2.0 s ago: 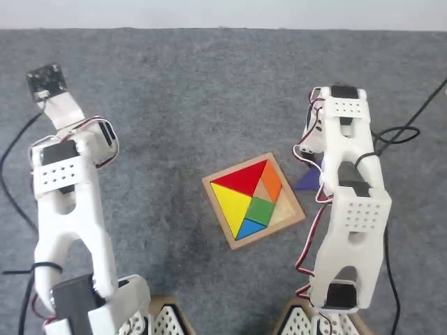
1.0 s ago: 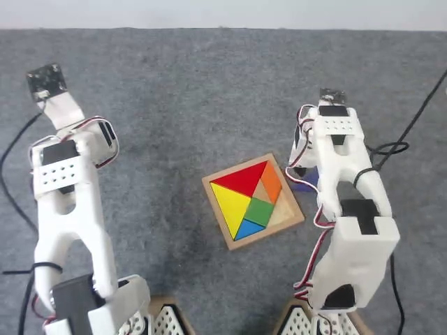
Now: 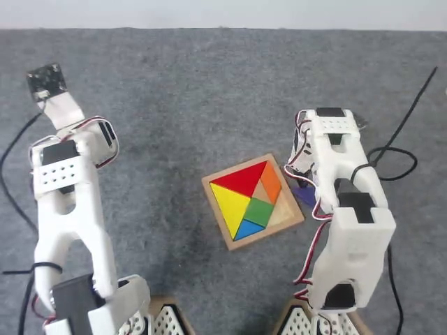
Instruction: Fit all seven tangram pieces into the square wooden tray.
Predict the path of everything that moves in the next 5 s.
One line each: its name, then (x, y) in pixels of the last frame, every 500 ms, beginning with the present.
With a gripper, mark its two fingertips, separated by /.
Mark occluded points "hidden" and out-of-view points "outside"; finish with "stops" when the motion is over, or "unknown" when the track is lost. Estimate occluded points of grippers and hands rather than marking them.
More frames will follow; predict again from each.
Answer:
purple triangle tangram piece: (310, 193) (312, 189) (312, 189) (312, 189) (312, 189) (307, 187) (318, 181) (327, 174) (328, 169) (325, 166) (324, 160)
right gripper: (302, 187)/(328, 191) (320, 161)/(344, 166) (320, 154)/(344, 161) (308, 172)/(333, 180) (295, 190)/(321, 200) (290, 182)/(315, 194) (302, 182)/(327, 189) (312, 177)/(338, 180) (313, 166)/(339, 169) (309, 167)/(335, 167) (314, 161)/(336, 161)

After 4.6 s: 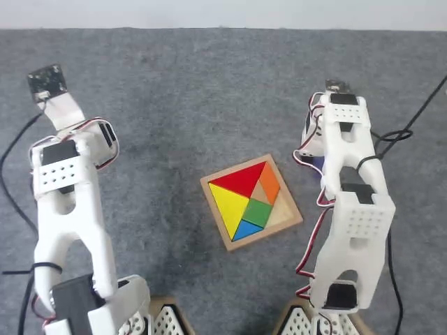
purple triangle tangram piece: (324, 166) (323, 158) (318, 154) (318, 154) (319, 155) (319, 155) (321, 156) (330, 162) (342, 165) stops
right gripper: (309, 167)/(335, 167) (316, 160)/(336, 159) (318, 143)/(334, 147) (316, 144)/(334, 148) (313, 145)/(333, 150) (310, 146)/(332, 151) (305, 150)/(331, 153) (323, 158)/(347, 162) (339, 160)/(361, 166) (333, 164)/(357, 169) (327, 168)/(353, 172)

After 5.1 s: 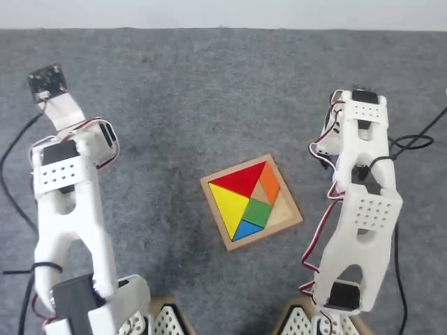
purple triangle tangram piece: (340, 167) (335, 166) (329, 164) (321, 165) (305, 182) (288, 198) (279, 209) (280, 213) (282, 216) stops
right gripper: (326, 169)/(353, 172) (322, 165)/(347, 168) (318, 162)/(341, 164) (311, 162)/(333, 164) (293, 179)/(315, 179) (275, 195)/(298, 194) (266, 206)/(288, 203) (268, 208)/(289, 205) (270, 210)/(291, 207) (275, 208)/(294, 206) (281, 208)/(298, 207)

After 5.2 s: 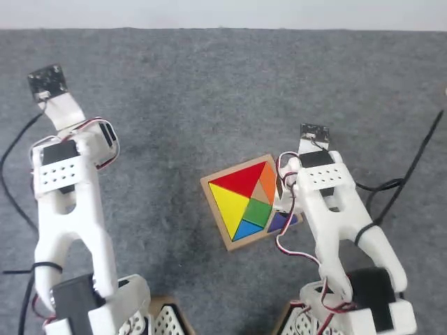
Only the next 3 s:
left gripper: (98, 145)/(87, 149) (106, 143)/(92, 148) (119, 142)/(102, 147) (149, 149)/(122, 152) (153, 169)/(127, 168) (155, 175)/(130, 175) (157, 181)/(131, 180)
right gripper: (283, 209)/(300, 208) (283, 206)/(300, 205) (288, 204)/(304, 203) (308, 211)/(323, 210) (308, 223)/(328, 222) (308, 227)/(328, 227) (309, 230)/(328, 229)

